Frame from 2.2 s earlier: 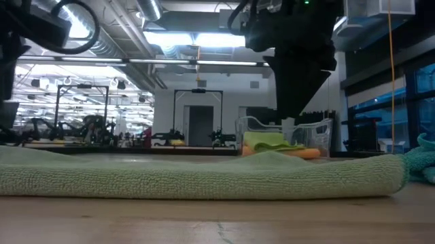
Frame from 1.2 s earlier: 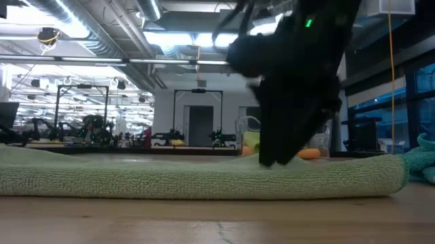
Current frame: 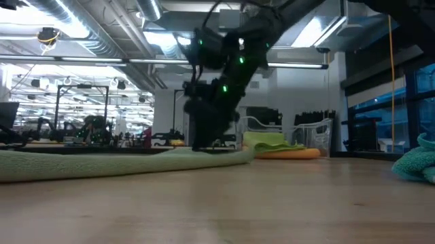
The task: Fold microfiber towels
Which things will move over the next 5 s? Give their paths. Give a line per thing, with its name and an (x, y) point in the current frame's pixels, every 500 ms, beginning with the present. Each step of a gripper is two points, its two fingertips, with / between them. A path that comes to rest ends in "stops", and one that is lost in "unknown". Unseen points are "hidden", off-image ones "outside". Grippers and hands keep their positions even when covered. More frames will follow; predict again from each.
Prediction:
light green microfiber towel: (102, 164) (102, 164) (102, 164) (108, 167) (123, 170) (193, 178) (241, 184) stops
robot's right gripper: (195, 152)/(203, 149) (132, 62)/(146, 73) (41, 114)/(74, 127) (3, 183)/(43, 177) (134, 224)/(140, 210) (296, 188)/(271, 176) (420, 118)/(348, 105) outside/(408, 167) outside/(358, 163) (412, 219)/(340, 161) (394, 214)/(353, 178)

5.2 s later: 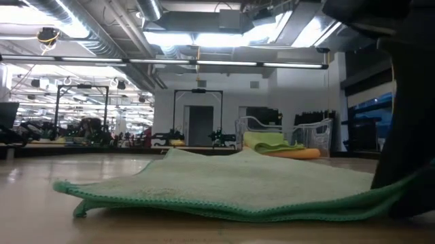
light green microfiber towel: (243, 185) (217, 176) (214, 148) (214, 146) (214, 146) (213, 146) (213, 145) (214, 145) (215, 146) (214, 147) (211, 145)
robot's left gripper: outside (1, 57)/outside outside (84, 68)/(54, 66) (122, 100)/(81, 102) (147, 159)/(120, 186) (123, 164)/(96, 194) (120, 153)/(105, 171) (113, 151)/(104, 158) (126, 159)/(104, 178) (139, 155)/(118, 177)
robot's right gripper: (393, 216)/(373, 198) (331, 148)/(330, 146) (290, 93)/(289, 93) (281, 98)/(281, 98) (282, 98)/(282, 98) (280, 98)/(280, 98) stops

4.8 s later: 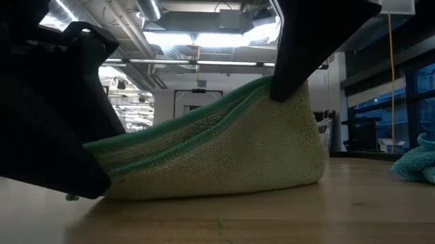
light green microfiber towel: (213, 147) (207, 142) (202, 137) (197, 134) (196, 138) (194, 142) (196, 143) (199, 143) (200, 138) (200, 132) (194, 133)
robot's left gripper: (129, 156)/(103, 179) (136, 159)/(117, 180) (114, 169)/(109, 173) (100, 129)/(100, 129) (113, 124)/(100, 129) (120, 116)/(87, 118) (128, 154)/(108, 173) (115, 138)/(97, 153) (98, 109)/(97, 110) (135, 100)/(135, 100) (144, 101)/(144, 101)
robot's right gripper: (278, 99)/(278, 99) (279, 100)/(279, 100) (279, 100)/(279, 100) (278, 101)/(278, 100) (272, 102)/(272, 102) (270, 104)/(270, 104) (270, 106)/(270, 106) (273, 108)/(273, 107) (272, 107)/(272, 107) (249, 97)/(249, 96) (236, 104)/(237, 103)

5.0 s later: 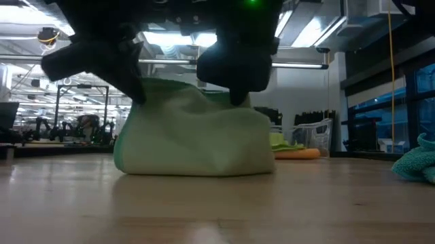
light green microfiber towel: (194, 133) (197, 122) (216, 127) (211, 133) (216, 154) (217, 159) stops
robot's left gripper: (144, 101)/(144, 101) (155, 82)/(155, 82) (175, 93)/(175, 93) (172, 101)/(172, 101) (169, 102)/(168, 106) (104, 90)/(102, 96) (77, 87)/(78, 90) (107, 84)/(109, 85) stops
robot's right gripper: (236, 104)/(237, 103) (233, 80)/(233, 80) (262, 89)/(262, 88) (257, 105)/(258, 105) (262, 110)/(264, 105) (297, 107)/(300, 99) (323, 93)/(331, 88) (311, 120)/(321, 118) (266, 103)/(277, 107) (261, 100)/(272, 104) (261, 100)/(272, 104)

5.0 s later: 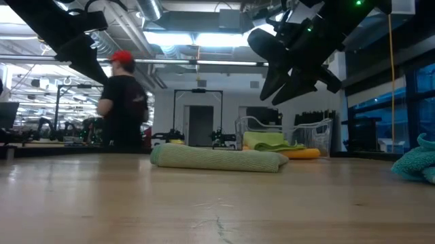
robot's right gripper: (261, 100)/(272, 104) (261, 100)/(272, 104) (261, 100)/(272, 104) (261, 100)/(272, 104) (254, 96)/(265, 101) (215, 82)/(222, 90) (226, 116)/(233, 122) (265, 130)/(276, 135) (267, 132)/(285, 140) (297, 143)/(323, 145) (339, 132)/(367, 140)

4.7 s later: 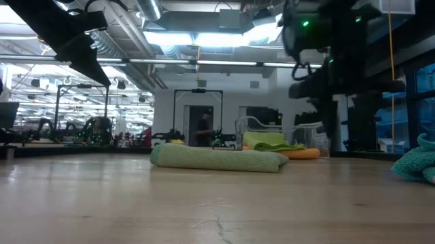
robot's left gripper: (107, 84)/(109, 85) (107, 84)/(109, 85) (107, 84)/(109, 85) (107, 84)/(109, 85) (108, 83)/(110, 84) (119, 70)/(124, 70) (191, 68)/(193, 64) (205, 132)/(207, 128) (206, 150)/(209, 146) (206, 158)/(209, 153) (212, 158)/(215, 153)
robot's right gripper: (330, 140)/(357, 138) (294, 110)/(309, 131) (264, 92)/(277, 113) (281, 138)/(301, 155) (283, 140)/(303, 156) stops

